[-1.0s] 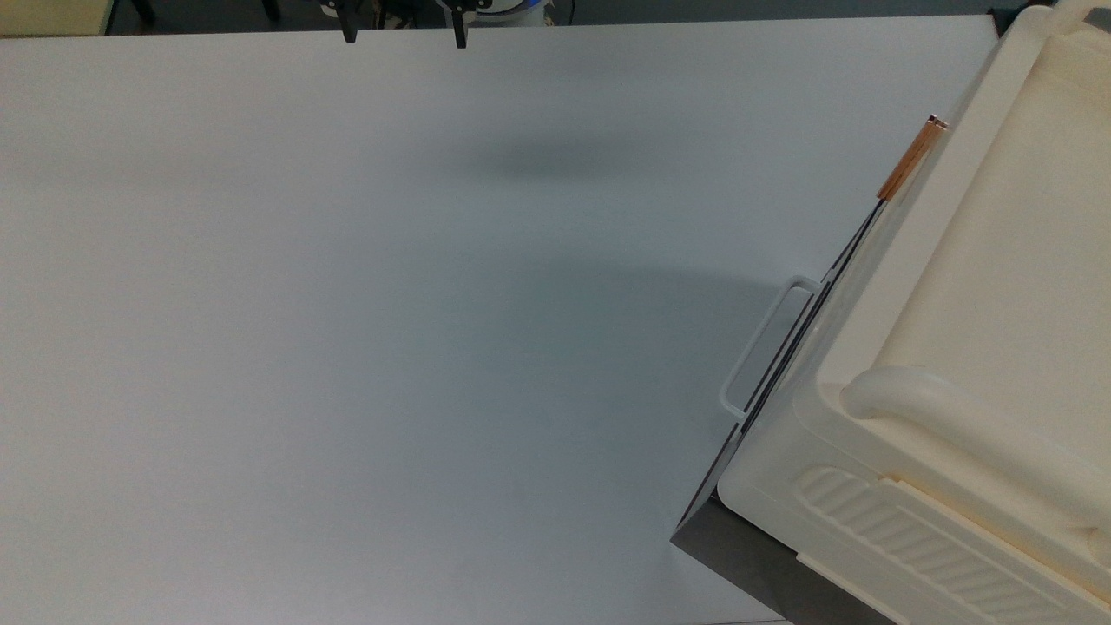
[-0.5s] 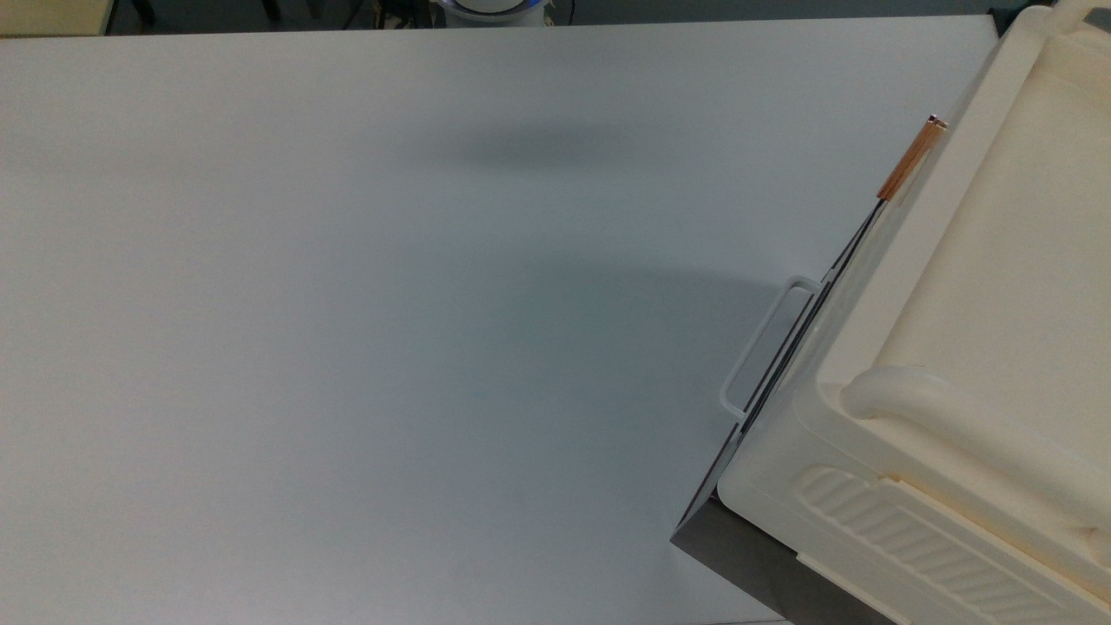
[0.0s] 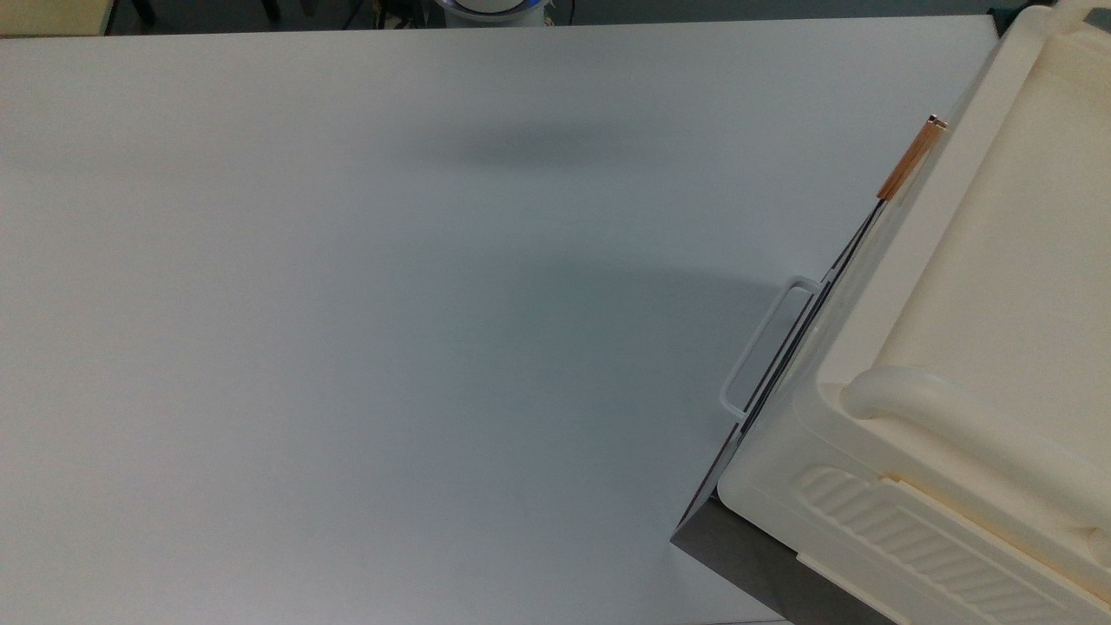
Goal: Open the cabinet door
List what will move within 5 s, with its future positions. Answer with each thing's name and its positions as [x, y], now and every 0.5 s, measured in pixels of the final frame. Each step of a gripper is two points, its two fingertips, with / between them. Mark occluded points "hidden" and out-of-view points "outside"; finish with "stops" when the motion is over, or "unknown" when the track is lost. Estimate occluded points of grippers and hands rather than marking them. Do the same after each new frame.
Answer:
gripper: [319, 15]/[421, 23] [319, 15]/[420, 23] [319, 15]/[420, 23] [325, 16]/[426, 23] [351, 24]/[451, 28] [453, 84]/[552, 75] [619, 117]/[711, 77] [764, 161]/[818, 130] [844, 146]/[885, 117] [893, 162]/[921, 140] [906, 162]/[917, 153]

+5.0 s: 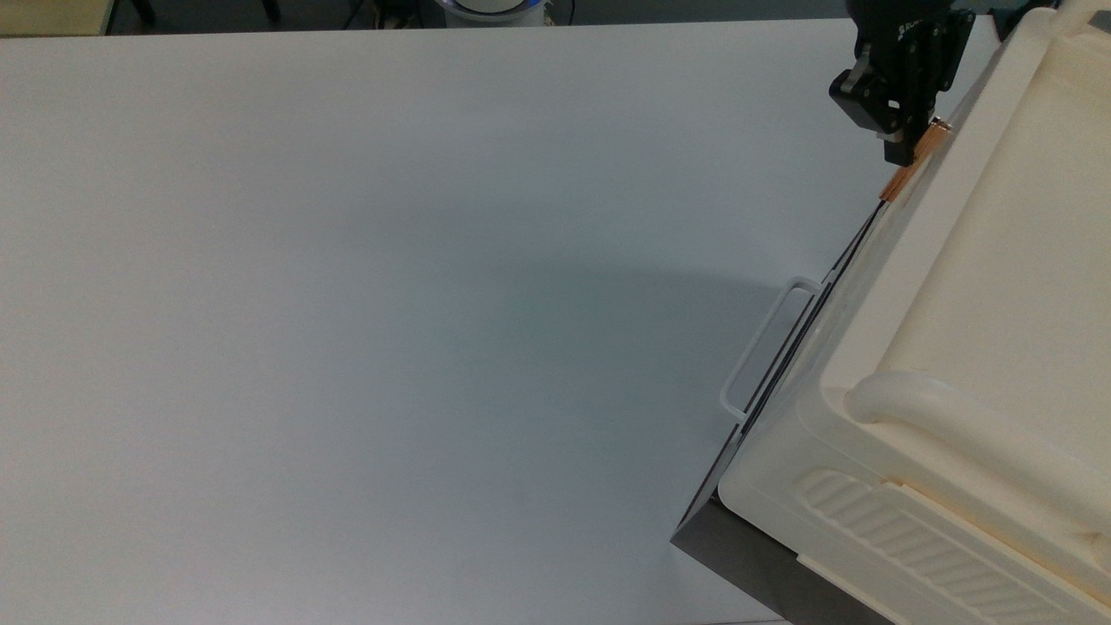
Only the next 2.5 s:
cream cabinet door with wooden handle: [861, 271] [843, 266] [783, 257] [734, 258] [705, 263] [693, 266]
gripper: [906, 162]/[917, 153] [889, 154]/[900, 146] [720, 112]/[733, 104] [403, 138]/[497, 118] [260, 45]/[360, 46] [264, 10]/[362, 27]

